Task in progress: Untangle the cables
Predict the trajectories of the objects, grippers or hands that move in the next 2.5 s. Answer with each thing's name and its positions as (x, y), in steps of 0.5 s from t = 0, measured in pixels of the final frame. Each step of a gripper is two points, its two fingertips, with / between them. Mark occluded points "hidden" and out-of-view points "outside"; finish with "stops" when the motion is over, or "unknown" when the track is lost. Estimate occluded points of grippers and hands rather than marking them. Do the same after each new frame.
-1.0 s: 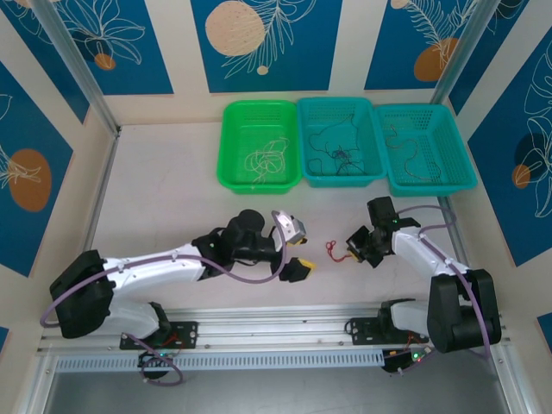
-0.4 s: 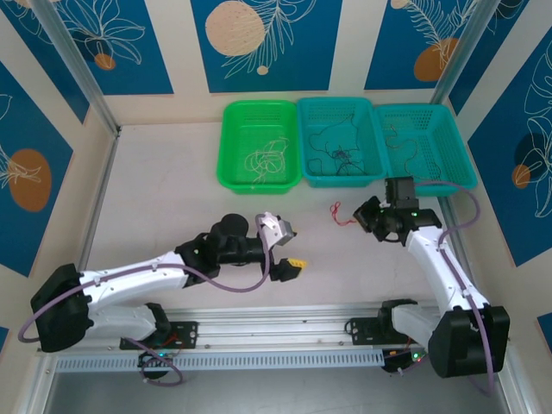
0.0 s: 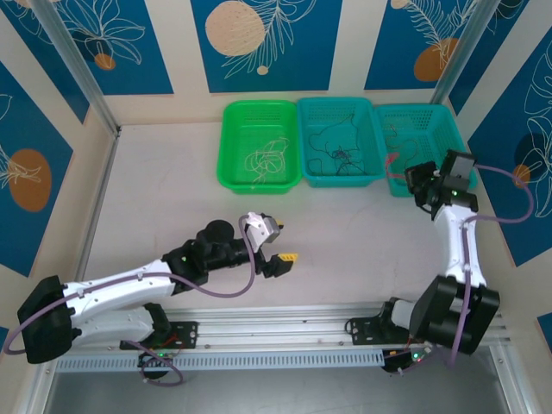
red cable: (393, 166) (405, 166) stops
robot's left gripper: (283, 227)/(296, 254) (266, 219)/(285, 243) (210, 201)/(237, 213) (158, 198)/(188, 198) (161, 205)/(189, 206) (160, 199)/(190, 199)
robot's right gripper: (406, 174)/(406, 175) (417, 150)/(419, 158) (398, 169)/(403, 176) (364, 204)/(378, 209) (351, 192)/(374, 193) (349, 193)/(377, 192)

